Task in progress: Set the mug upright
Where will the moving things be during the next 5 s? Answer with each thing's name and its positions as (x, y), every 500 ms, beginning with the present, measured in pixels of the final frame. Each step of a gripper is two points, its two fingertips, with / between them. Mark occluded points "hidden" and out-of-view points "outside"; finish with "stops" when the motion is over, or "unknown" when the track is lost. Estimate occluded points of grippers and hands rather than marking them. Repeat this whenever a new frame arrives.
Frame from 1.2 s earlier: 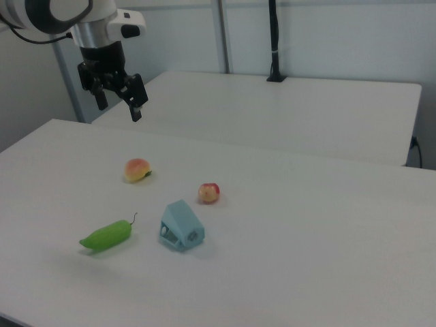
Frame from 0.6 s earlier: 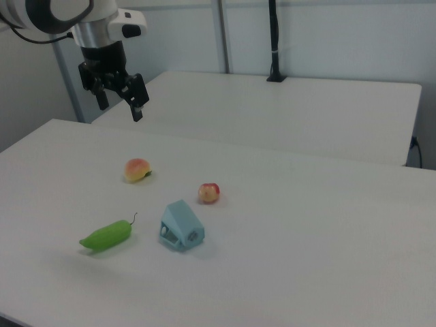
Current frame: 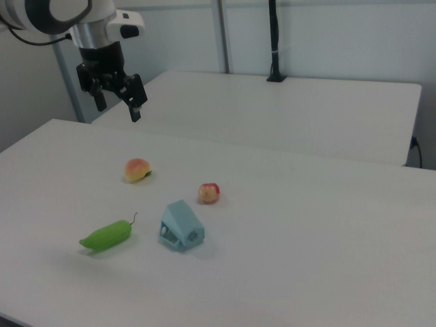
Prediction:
light blue mug: (182, 225) (182, 225) (182, 225) (182, 225) (182, 225) (182, 226) (182, 225) (180, 223) (168, 208) (155, 192) (151, 185)
gripper: (124, 123)/(92, 113) (118, 133)/(97, 124) (133, 147)/(119, 137) (155, 181)/(144, 172) (164, 205)/(154, 197) (179, 220)/(170, 213) (183, 229)/(174, 224) (186, 226)/(181, 224) (182, 222)/(181, 222) (165, 200)/(164, 199) (153, 187)/(150, 186)

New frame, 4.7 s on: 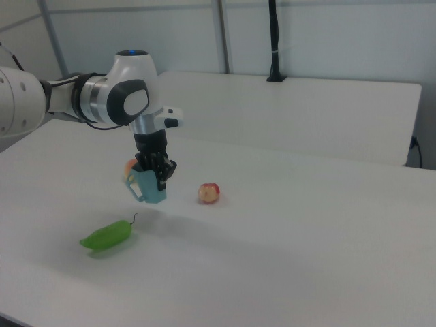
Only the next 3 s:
light blue mug: (149, 185) (153, 186) (157, 187) (161, 187) stops
gripper: (152, 192)/(150, 191) (160, 189)/(158, 188) (165, 197)/(162, 196) (172, 185)/(149, 179) (145, 131)/(116, 123) (88, 111)/(62, 99) (98, 110)/(69, 99)

